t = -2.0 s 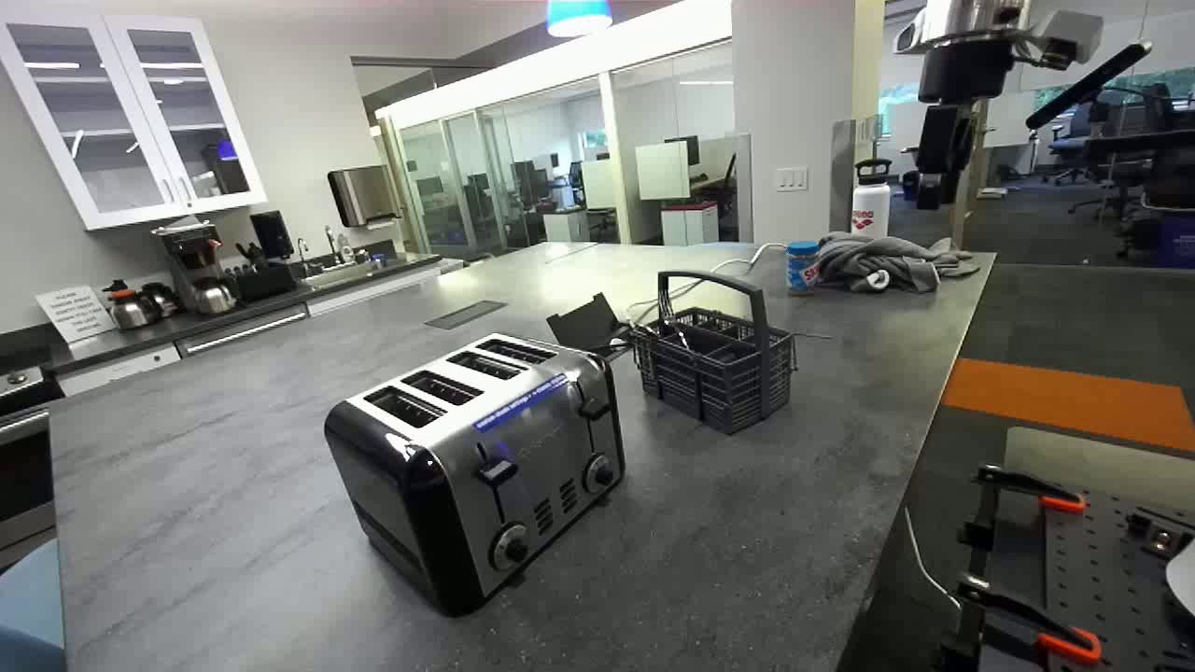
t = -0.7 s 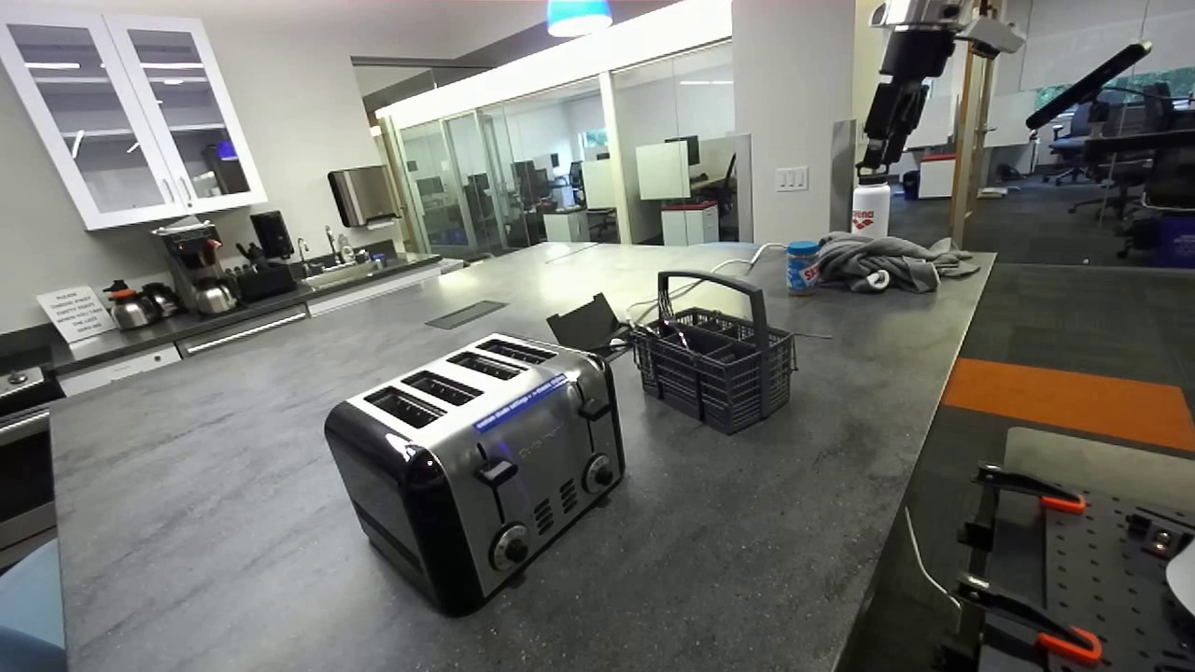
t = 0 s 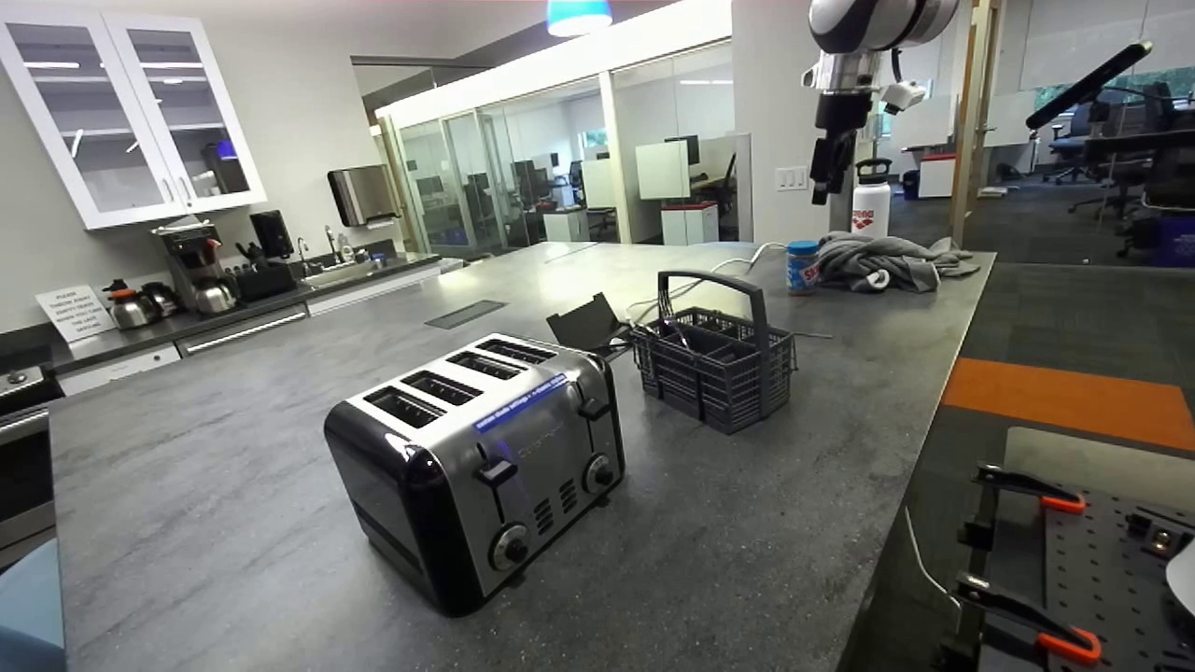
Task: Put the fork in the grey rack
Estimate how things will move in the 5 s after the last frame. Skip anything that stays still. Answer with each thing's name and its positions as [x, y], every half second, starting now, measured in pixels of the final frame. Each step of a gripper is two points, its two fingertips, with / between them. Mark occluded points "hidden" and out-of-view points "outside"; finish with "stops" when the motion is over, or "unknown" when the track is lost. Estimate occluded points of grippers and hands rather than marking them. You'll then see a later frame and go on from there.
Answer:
silver fork: [795, 334] [795, 334] [795, 334] [795, 334] [795, 334] [795, 334] [795, 334] [795, 334] [795, 334] [790, 331] [773, 321]
gripper: [832, 192]/[819, 203] [819, 226]/[805, 240] [815, 230]/[801, 243] [807, 262]/[792, 275] [803, 290]/[788, 305] [805, 296]/[790, 311] [798, 300]/[783, 315] [786, 309]/[772, 324] [783, 320]/[772, 333] [774, 327]/[771, 330] [770, 323]/[769, 324]

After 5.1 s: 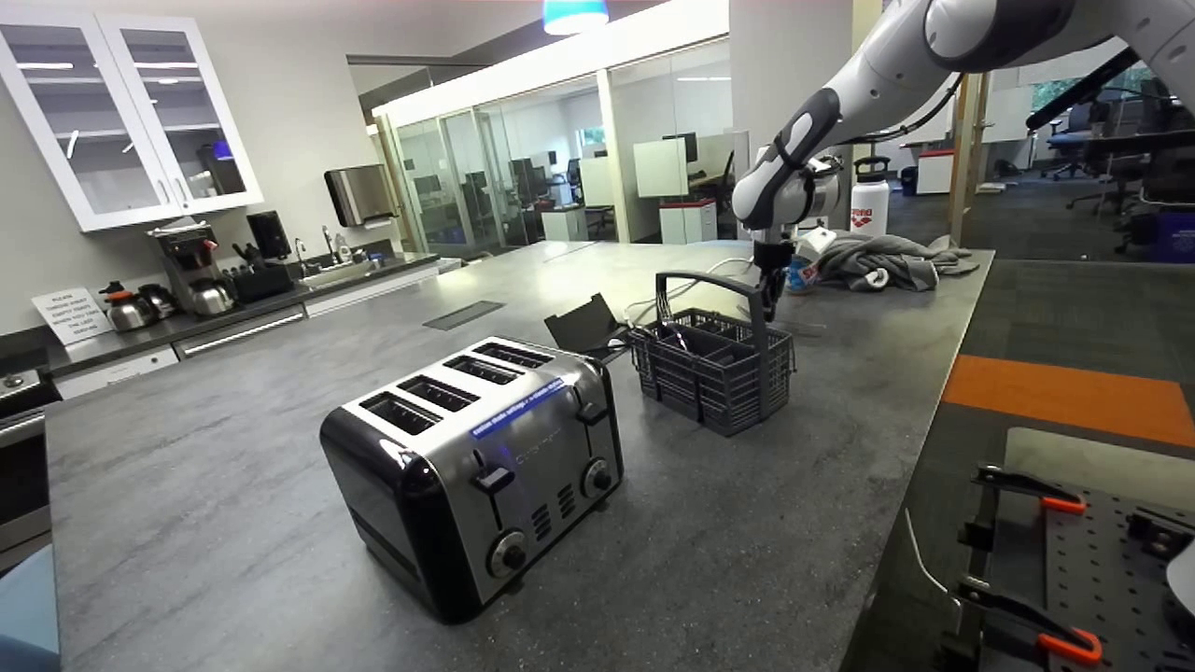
silver fork: [771, 319] [757, 275] [754, 262] [758, 263] [739, 254] [732, 239] [730, 235] [728, 232] [726, 228] [726, 221] [731, 237]
gripper: [768, 318]/[767, 320] [757, 275]/[757, 276] [757, 264]/[758, 264] [759, 267]/[761, 267] [734, 256]/[737, 257] [725, 235]/[728, 236] [725, 215]/[730, 216] [728, 221]/[732, 222] [718, 218]/[722, 220] [725, 208]/[729, 209] [731, 229]/[735, 230]

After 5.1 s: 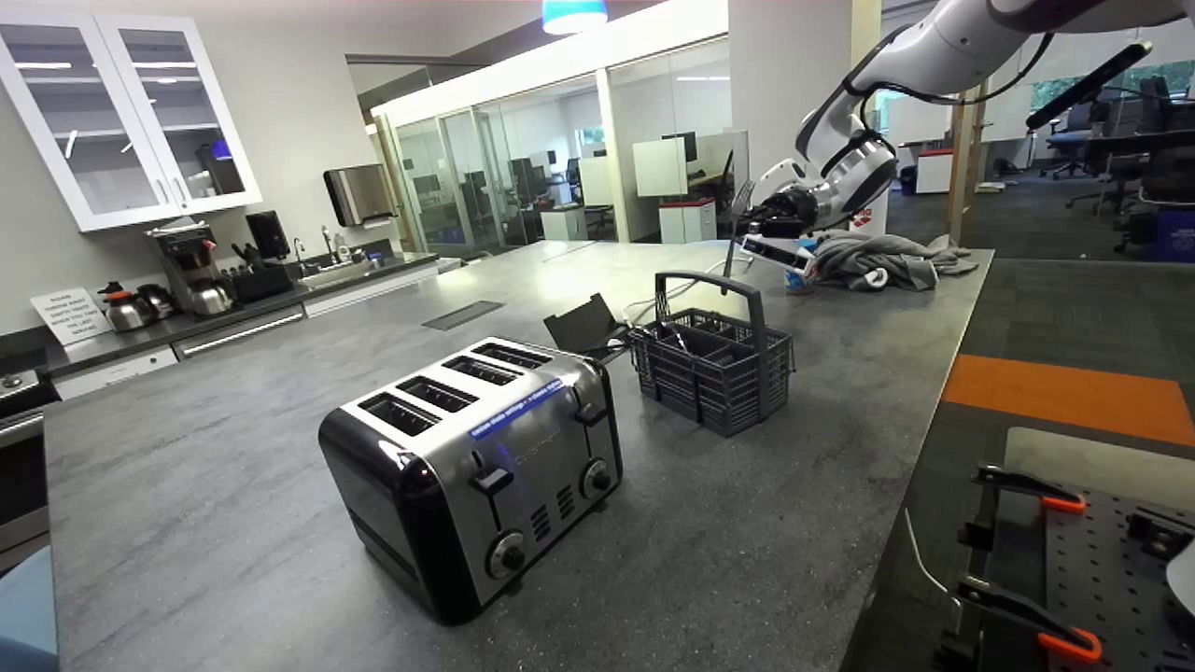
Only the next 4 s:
silver fork: [732, 239] [732, 257] [730, 269] [728, 279] [725, 297] [720, 323] [715, 343] stops
gripper: [731, 231]/[735, 232] [731, 250]/[735, 251] [730, 261]/[734, 263] [727, 269]/[730, 271] [725, 286]/[729, 287] [716, 294]/[729, 299] [701, 261]/[738, 276] [715, 199]/[761, 213] [719, 168]/[768, 171]

